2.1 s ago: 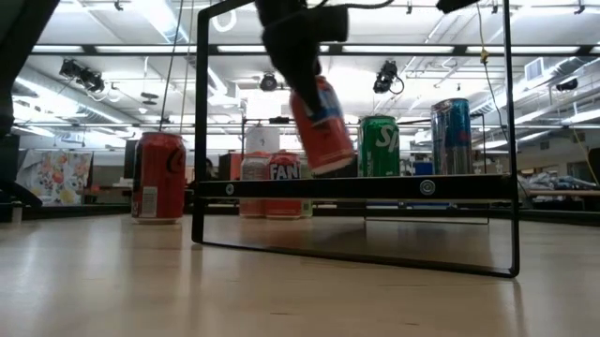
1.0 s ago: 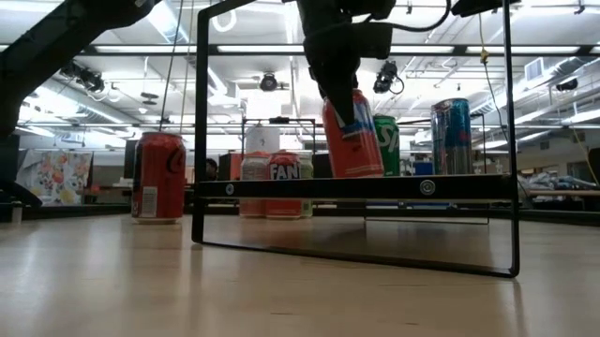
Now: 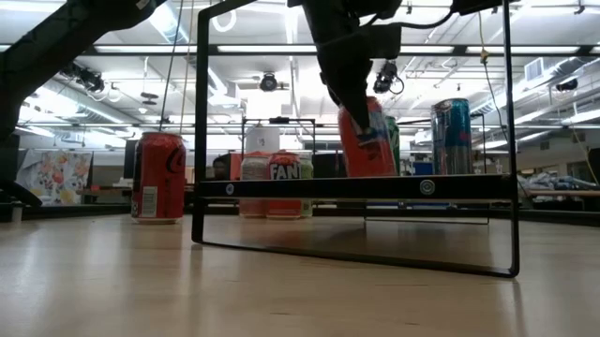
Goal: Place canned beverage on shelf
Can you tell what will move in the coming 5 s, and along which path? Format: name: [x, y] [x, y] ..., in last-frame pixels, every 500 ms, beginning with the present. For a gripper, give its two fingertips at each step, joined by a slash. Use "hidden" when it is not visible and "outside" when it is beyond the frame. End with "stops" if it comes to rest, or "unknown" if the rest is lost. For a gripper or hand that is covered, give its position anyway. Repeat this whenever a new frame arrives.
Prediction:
orange-red Fanta can: [367, 143] [378, 143] stops
robot's left gripper: [365, 131]/[367, 128] [361, 130]/[363, 128] [359, 124]/[367, 120] [362, 107]/[369, 100] [389, 88]/[391, 85] [388, 85]/[401, 77] [373, 61]/[384, 55] [359, 69]/[370, 65] [322, 94]/[331, 89] [332, 106]/[345, 103] [333, 111]/[352, 107]
robot's right gripper: [452, 10]/[461, 12] [452, 10]/[461, 12] [452, 10]/[461, 12] [451, 10]/[460, 12] [451, 10]/[460, 12] [451, 11]/[459, 14] [453, 11]/[460, 15] [440, 1]/[438, 7] [366, 2]/[372, 12] [391, 56]/[398, 65] [410, 109]/[421, 112]

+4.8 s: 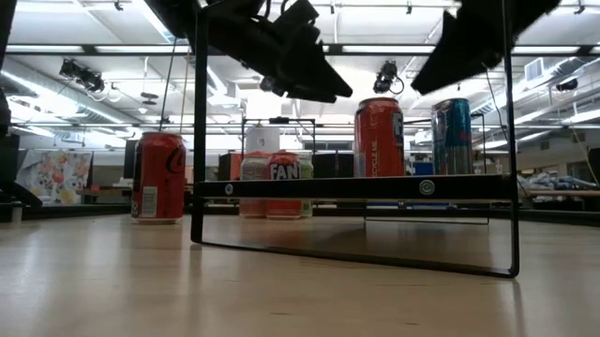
robot's left gripper: [337, 100]/[353, 95] [334, 122]/[355, 119] [334, 122]/[355, 120] [334, 120]/[355, 118] [318, 123]/[333, 122] [322, 129]/[337, 127] [319, 128]/[336, 128] [275, 108]/[282, 101] [203, 93]/[198, 84] [148, 124]/[147, 119] [137, 155]/[135, 157]
robot's right gripper: [411, 88]/[420, 93] [404, 127]/[416, 129] [391, 127]/[404, 131] [388, 119]/[399, 127] [388, 118]/[397, 128] [377, 150]/[389, 154] [371, 151]/[384, 155] [384, 104]/[392, 117] [396, 90]/[397, 97] [395, 87]/[395, 93] [393, 82]/[394, 90]

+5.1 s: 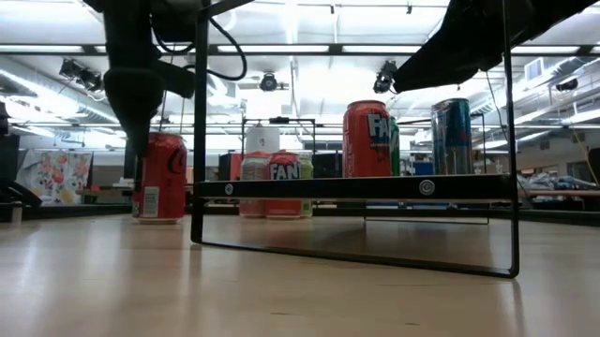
red Coca-Cola can: [159, 178] [168, 179] [168, 179] [172, 177] [191, 165] [223, 126] [268, 104] [308, 107] [329, 119] [335, 126] [330, 130]
robot's left gripper: [143, 157]/[143, 158] [178, 158]/[188, 150] [176, 158]/[185, 151] [190, 154]/[178, 144] [208, 144]/[185, 137] [238, 91]/[217, 75] [289, 75]/[265, 58] [335, 81]/[312, 61] [352, 94]/[330, 80] [349, 102]/[327, 88] [351, 105]/[328, 91]
robot's right gripper: [392, 82]/[394, 90] [392, 82]/[394, 90] [392, 82]/[394, 90] [392, 82]/[394, 90] [393, 84]/[394, 92] [395, 83]/[394, 92] [423, 77]/[417, 90] [466, 79]/[456, 97] [471, 70]/[461, 90] stops

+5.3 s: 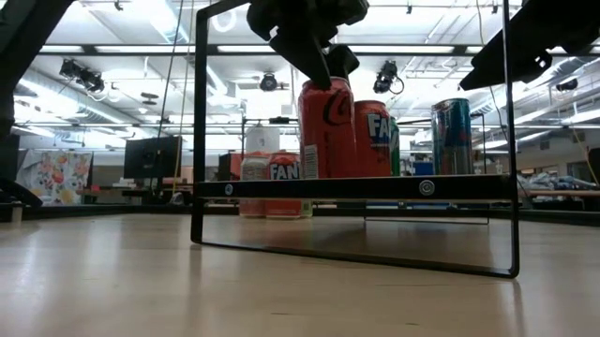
robot's left gripper: [350, 107]/[327, 91] [351, 112]/[325, 98] [361, 101]/[331, 89] [350, 34]/[326, 15] [289, 95]/[273, 76] [302, 105]/[289, 88] [311, 112]/[297, 95] [332, 104]/[321, 88] [338, 103]/[326, 94] [330, 76]/[315, 65] [274, 115]/[262, 110]

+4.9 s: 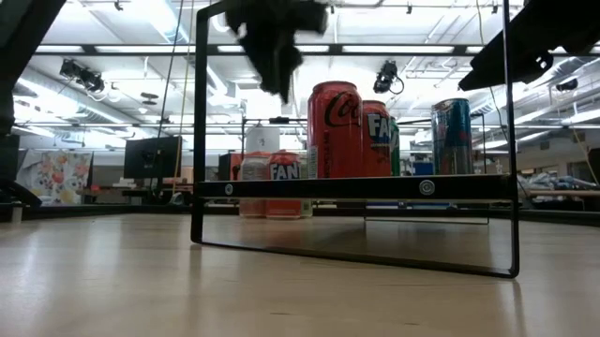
white and pink can: [257, 184] [257, 184] [257, 184] [257, 184] [256, 184] [261, 147] [279, 74] [287, 59] [294, 48] [286, 74] [285, 92]
robot's left gripper: [287, 103]/[274, 95] [267, 124]/[266, 125] [249, 144]/[251, 148] [259, 166]/[259, 169] [259, 184]/[259, 186] [251, 159]/[249, 159] [281, 78]/[275, 73] [316, 15]/outside [315, 46]/[276, 23] [315, 81]/[264, 63] [310, 104]/[255, 96]
robot's right gripper: [468, 70]/[459, 89] [459, 65]/[451, 84] stops

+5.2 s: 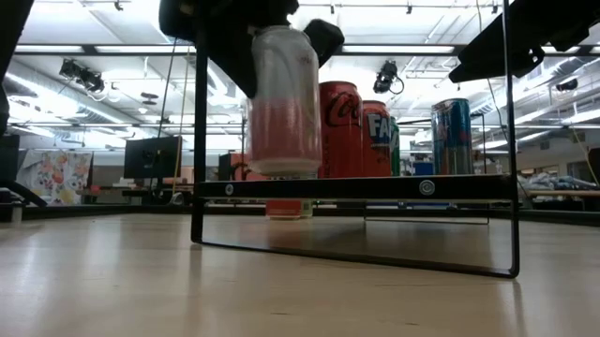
white and pink can: [284, 101] [292, 96] [287, 109] [290, 112] [293, 115] stops
robot's left gripper: [313, 106]/[261, 100] [318, 97]/[271, 90] [312, 108]/[267, 99] [313, 113]/[270, 101] [315, 105]/[265, 91] [306, 68]/[272, 58] [283, 113]/[268, 108] [276, 144]/[275, 143] [279, 156]/[282, 154] [288, 156]/[292, 157] [287, 169]/[290, 171]

